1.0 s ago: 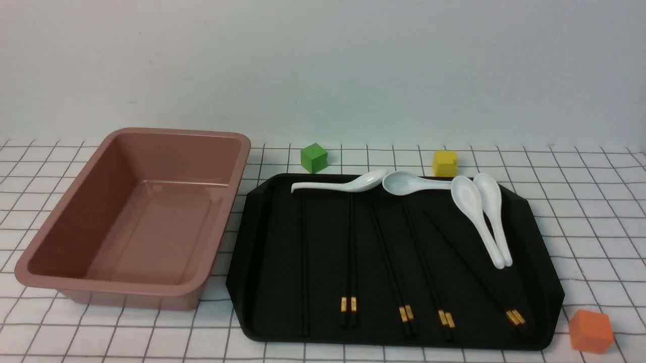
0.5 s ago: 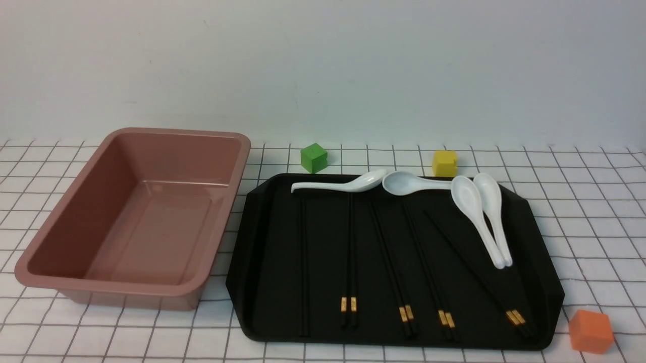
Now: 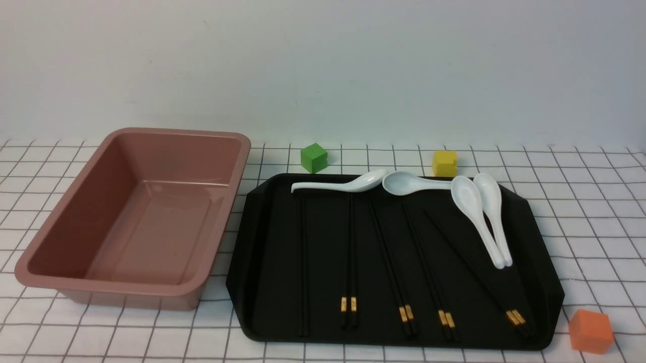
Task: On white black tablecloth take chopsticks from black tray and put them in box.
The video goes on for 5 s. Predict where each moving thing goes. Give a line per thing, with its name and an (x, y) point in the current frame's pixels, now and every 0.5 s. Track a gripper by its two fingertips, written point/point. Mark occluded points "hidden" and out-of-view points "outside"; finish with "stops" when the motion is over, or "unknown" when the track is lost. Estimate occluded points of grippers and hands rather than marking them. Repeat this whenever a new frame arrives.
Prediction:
plain black chopstick pair: (304, 265) (304, 265) (304, 265) (304, 265) (304, 265) (304, 265) (304, 265) (282, 210) (211, 227) (179, 233) (177, 233)
robot's left gripper: outside outside outside (71, 299)/(71, 299) (264, 312)/(264, 312) (304, 266)/(324, 265) (310, 267)/(333, 267) (290, 203)/(298, 203) (183, 201)/(192, 200) (150, 174)/(165, 174) (53, 279)/(53, 279)

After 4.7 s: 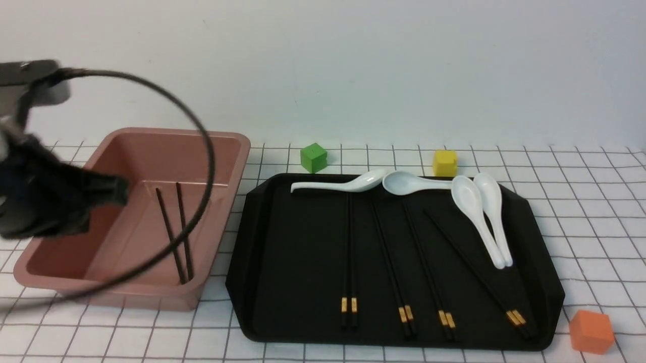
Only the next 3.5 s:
robot's left gripper: (96, 196)/(96, 196) (8, 297)/(8, 297) outside (2, 312)/(2, 312) outside outside stops

